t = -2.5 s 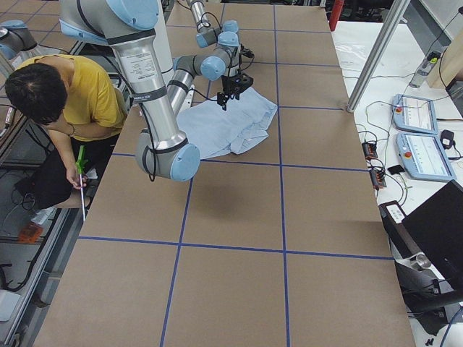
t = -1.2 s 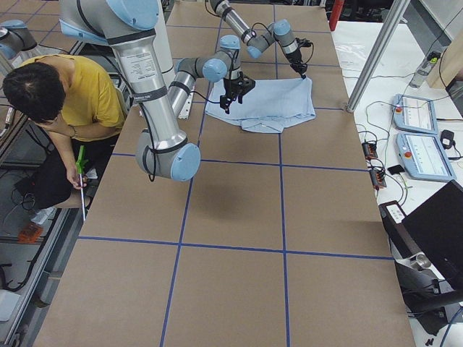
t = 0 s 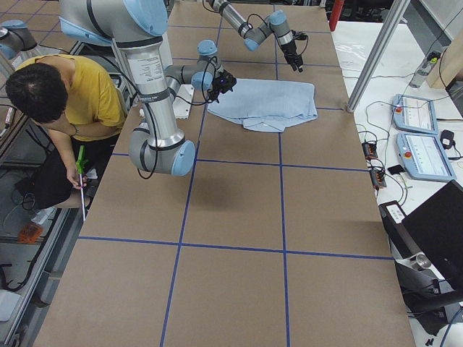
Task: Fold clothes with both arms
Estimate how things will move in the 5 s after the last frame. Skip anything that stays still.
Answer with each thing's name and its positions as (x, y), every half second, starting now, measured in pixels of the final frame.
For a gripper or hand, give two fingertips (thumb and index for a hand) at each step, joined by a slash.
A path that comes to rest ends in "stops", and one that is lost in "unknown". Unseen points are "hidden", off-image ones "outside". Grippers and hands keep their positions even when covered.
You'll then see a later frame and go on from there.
hand on the left: (45, 122)/(39, 124) (45, 122)/(39, 124) (45, 122)/(39, 124) (45, 122)/(39, 124) (45, 122)/(39, 124) (45, 123)/(38, 125) (42, 124)/(34, 126) (43, 129)/(39, 133) (43, 135)/(44, 140) (43, 124)/(41, 128) (44, 120)/(39, 124)
robot's left gripper: (296, 71)/(301, 73) (294, 69)/(300, 71) (294, 69)/(299, 70) (294, 69)/(299, 70) (294, 69)/(299, 70) (294, 69)/(299, 70) (293, 69)/(298, 70) (290, 66)/(295, 67) (255, 67)/(260, 67) (225, 75)/(230, 75) (216, 80)/(221, 80)
robot's right gripper: (231, 92)/(219, 102) (225, 96)/(211, 105) (223, 100)/(209, 108) (221, 103)/(207, 110) (218, 104)/(205, 111) (215, 107)/(209, 110) (212, 107)/(212, 107) (212, 106)/(212, 106) (211, 107)/(210, 107) (206, 106)/(206, 106) (205, 106)/(205, 106)

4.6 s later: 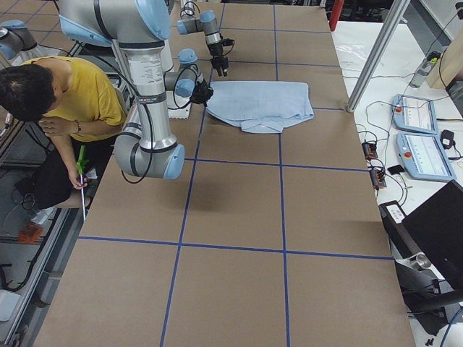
light blue shirt: (260, 106) (260, 106) (260, 106) (260, 106) (260, 106) (259, 105) (258, 105) (257, 104) (259, 104) (265, 105) (270, 106)
robot's left gripper: (222, 77)/(226, 77) (215, 80)/(220, 81) (212, 81)/(217, 82) (211, 82)/(215, 83) (212, 83)/(214, 83) (213, 83)/(213, 83) (212, 78)/(212, 78) (210, 71)/(211, 71) (223, 65)/(223, 65) (250, 69)/(250, 69) (281, 66)/(281, 66)
robot's right gripper: (206, 106)/(206, 106) (205, 107)/(205, 107) (205, 107)/(205, 107) (205, 107)/(205, 107) (205, 106)/(205, 107) (205, 106)/(205, 106) (204, 104)/(204, 105) (203, 99)/(203, 99) (218, 95)/(218, 95) (243, 95)/(243, 95) (280, 95)/(280, 95)

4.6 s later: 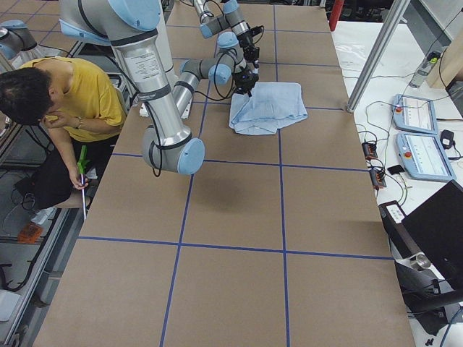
light blue shirt: (266, 106) (271, 106) (276, 107) (281, 107) stops
hand on the left: (48, 114)/(43, 119) (49, 117)/(43, 123) (50, 121)/(43, 126) (50, 124)/(43, 129) (49, 123)/(44, 129) (47, 122)/(45, 128) outside outside outside outside outside
robot's left gripper: (258, 69)/(258, 69) (287, 66)/(287, 66) (300, 70)/(300, 70) (301, 72)/(302, 72) (297, 65)/(302, 67) (297, 40)/(297, 46) (295, 11)/(290, 16) (290, 0)/(285, 6) outside outside outside
robot's right gripper: (250, 96)/(250, 96) (289, 94)/(289, 94) (309, 99)/(309, 99) (312, 101)/(308, 103) (318, 111)/(306, 122) (323, 151)/(315, 167) (317, 192)/(319, 212) (305, 214)/(308, 239) (284, 218)/(285, 243) (269, 215)/(269, 240) (266, 211)/(266, 236)

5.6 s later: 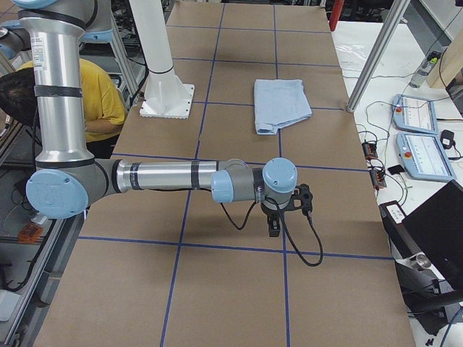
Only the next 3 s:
robot's right gripper: (269, 205)/(271, 230) (269, 207)/(272, 232) (269, 206)/(272, 231) (269, 205)/(272, 230) (269, 205)/(272, 229) (269, 200)/(273, 225) (271, 197)/(276, 221)

